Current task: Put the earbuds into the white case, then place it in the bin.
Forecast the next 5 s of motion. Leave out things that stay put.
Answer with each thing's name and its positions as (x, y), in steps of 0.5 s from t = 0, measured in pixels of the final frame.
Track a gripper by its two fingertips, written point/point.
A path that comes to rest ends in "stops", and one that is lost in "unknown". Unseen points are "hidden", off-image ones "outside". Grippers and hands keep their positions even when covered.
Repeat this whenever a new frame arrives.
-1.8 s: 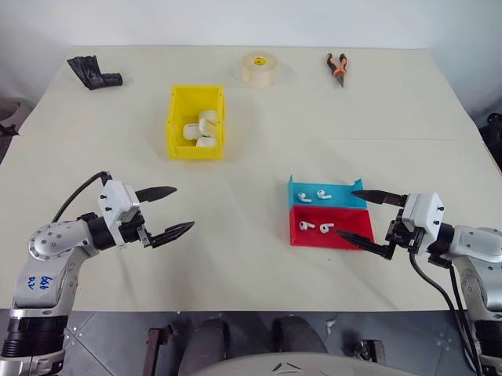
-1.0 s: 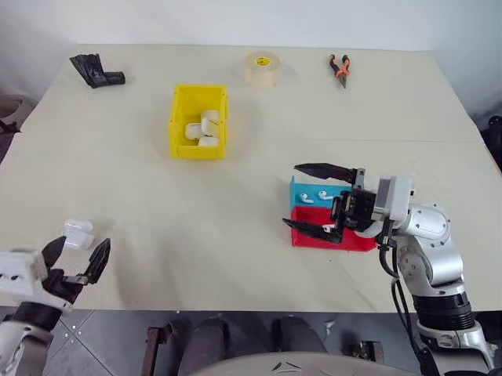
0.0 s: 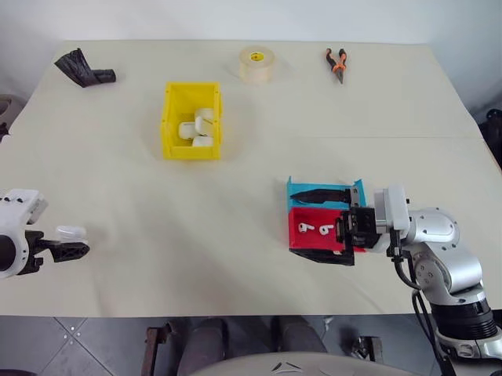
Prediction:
white earbud case: (71, 239) (74, 237) (73, 236) (103, 222) (182, 200) (252, 210) (274, 224) stops
white earbud: (326, 230) (326, 228) (327, 228) (328, 228) (331, 229) (334, 229) stops
white earbud: (306, 227) (306, 226) (306, 226) (307, 226) (310, 226) (313, 227) stops
red tray: (330, 230) (330, 228) (331, 228) (332, 228) (335, 229) (339, 230) stops
blue tray: (325, 195) (326, 194) (326, 194) (328, 195) (331, 195) (335, 196) stops
left gripper: (63, 243)/(89, 248) (67, 243)/(94, 250) (69, 242)/(92, 248) (101, 223)/(120, 234) (180, 193)/(199, 216) (248, 198)/(264, 232) (271, 209)/(283, 246) (273, 211)/(284, 248) stops
right gripper: (290, 197)/(289, 250) (288, 197)/(285, 249) (286, 196)/(283, 248) (289, 194)/(285, 245) (317, 194)/(310, 243) (370, 211)/(357, 253) (362, 211)/(357, 253) (343, 214)/(341, 256) (334, 219)/(337, 243) stops

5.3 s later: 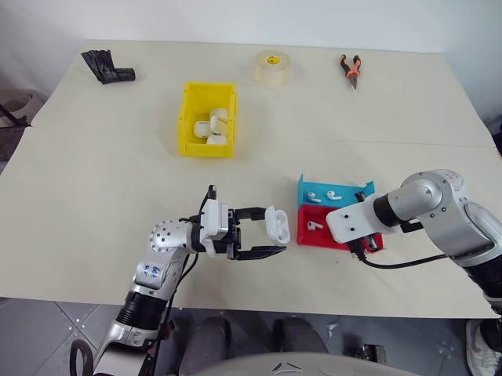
white earbud case: (278, 226) (278, 226) (278, 224) (278, 223) (278, 222) (279, 221) (278, 222) (273, 225) (268, 227) stops
white earbud: hidden (340, 228) (341, 228) (340, 227) (340, 228) hidden (351, 265) (347, 259) stops
left gripper: (275, 212)/(287, 248) (276, 212)/(288, 248) (276, 211)/(288, 247) (276, 211)/(289, 246) (276, 210)/(289, 244) (276, 209)/(289, 243) (275, 210)/(289, 244) (271, 214)/(283, 248) (266, 217)/(277, 250) (265, 214)/(276, 247) (265, 213)/(278, 246)
right gripper: (335, 223)/(339, 237) (336, 222)/(342, 233) (335, 221)/(342, 232) (334, 221)/(342, 231) (333, 225)/(340, 233) (336, 230)/(339, 233) (337, 229)/(339, 240) (344, 222)/(345, 263) (324, 208)/(319, 244) (315, 209)/(313, 240) (315, 211)/(314, 240)

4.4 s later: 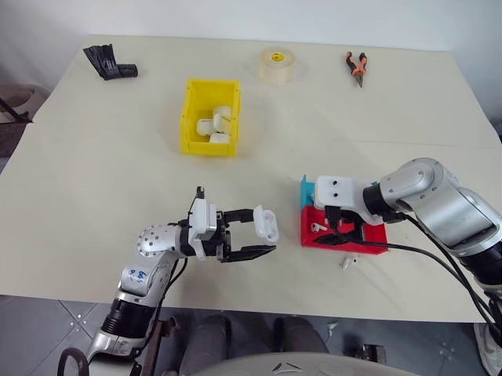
white earbud case: (267, 226) (268, 224) (268, 223) (269, 222) (271, 220) (271, 220) (271, 219) (271, 219) (268, 224) (271, 215) (273, 207)
white earbud: (318, 227) (317, 225) (316, 224) (315, 222) (314, 220) (315, 223) hidden hidden (323, 208) (305, 187) (286, 167)
left gripper: (264, 215)/(276, 248) (265, 213)/(278, 246) (266, 212)/(279, 245) (267, 211)/(280, 244) (269, 209)/(283, 242) (269, 209)/(283, 242) (269, 208)/(283, 241) (269, 208)/(282, 241) (267, 212)/(278, 246) (269, 206)/(280, 239) (271, 200)/(282, 231)
right gripper: (315, 208)/(313, 240) (315, 210)/(314, 240) (315, 213)/(314, 239) (314, 214)/(315, 239) (312, 215)/(311, 233) (313, 218)/(312, 231) (312, 219)/(313, 230) (313, 216)/(314, 225) (318, 202)/(317, 212) (302, 181)/(297, 191) (285, 160)/(278, 170)

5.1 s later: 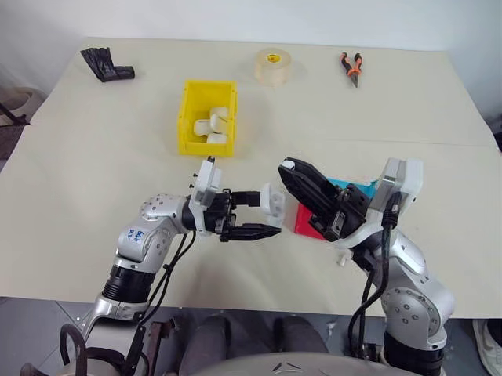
white earbud case: (273, 206) (274, 199) (276, 192) (276, 190) (275, 192) (278, 194) (284, 196) (288, 195) (287, 191) (285, 186) (286, 185)
white earbud: (288, 165) (287, 162) (286, 159) (284, 162) (282, 170) (286, 175) (292, 178) (298, 179) (298, 173) (293, 161) (293, 160)
left gripper: (271, 199)/(282, 230) (272, 193)/(284, 224) (273, 186)/(287, 217) (272, 185)/(287, 215) (272, 187)/(286, 216) (275, 189)/(288, 219) (281, 191)/(292, 222) (286, 190)/(293, 222) (286, 186)/(294, 219) (282, 180)/(295, 214) (283, 179)/(296, 213)
right gripper: (287, 157)/(278, 168) (287, 155)/(278, 164) (286, 153)/(278, 160) (284, 156)/(277, 162) (282, 164)/(275, 171) (286, 169)/(279, 177) (291, 172)/(285, 180) (297, 172)/(292, 182) (298, 167)/(292, 175) (292, 154)/(286, 163) (292, 153)/(286, 161)

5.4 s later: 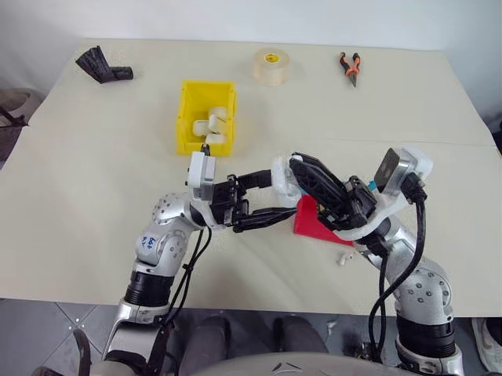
white earbud case: (286, 183) (282, 179) (285, 176) (267, 190) (255, 208) (264, 208) (273, 208) (272, 207) (271, 206) (271, 206) (275, 201)
white earbud: (296, 159) (289, 167) (290, 168) (271, 181) (259, 199) (268, 199) (277, 200) (276, 198) (275, 197) (275, 197) (279, 192)
left gripper: (283, 176)/(298, 209) (278, 175)/(294, 207) (282, 172)/(296, 205) (264, 183)/(278, 216) (253, 197)/(264, 233) (262, 198)/(273, 233) (271, 199)/(282, 233) (270, 199)/(282, 232) (269, 198)/(282, 230) (269, 198)/(282, 230) (272, 193)/(285, 225)
right gripper: (295, 153)/(289, 161) (292, 157)/(286, 169) (295, 161)/(280, 189) (329, 172)/(322, 201) (371, 175)/(352, 204) (355, 172)/(343, 201) (340, 168)/(334, 198) (336, 183)/(336, 198) (333, 185)/(332, 195) (333, 186)/(333, 196) (337, 182)/(336, 191)

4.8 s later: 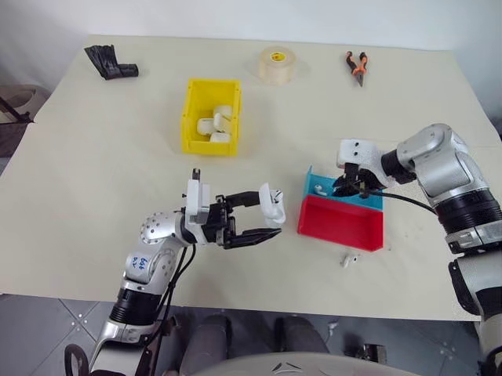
white earbud case: (272, 205) (278, 193) (278, 194) (278, 196) (276, 196) (277, 196) (277, 195) (277, 192) (283, 183) (288, 178) (288, 179)
white earbud: (276, 197) (283, 185) (283, 186) (282, 187) (280, 187) (281, 187) (281, 187) (281, 183) (288, 174) (292, 169) (292, 170)
white earbud: (339, 190) (340, 192) (339, 191) (334, 190) (334, 190) (334, 190) (333, 189) (331, 169) (318, 155) (309, 166) (304, 175)
left gripper: (270, 197)/(282, 230) (276, 186)/(288, 219) (276, 187)/(287, 220) (275, 188)/(288, 221) (274, 189)/(286, 220) (274, 188)/(287, 220) (275, 188)/(287, 220) (275, 185)/(287, 217) (280, 176)/(293, 208) (285, 173)/(297, 204) (285, 174)/(297, 204)
right gripper: (333, 186)/(332, 195) (344, 176)/(341, 185) (334, 168)/(333, 193) (335, 176)/(343, 199) (329, 178)/(336, 198) (328, 181)/(333, 197) (328, 183)/(331, 195) (329, 164)/(327, 175) (318, 152)/(312, 161) (311, 165)/(303, 175) (306, 177)/(299, 190)

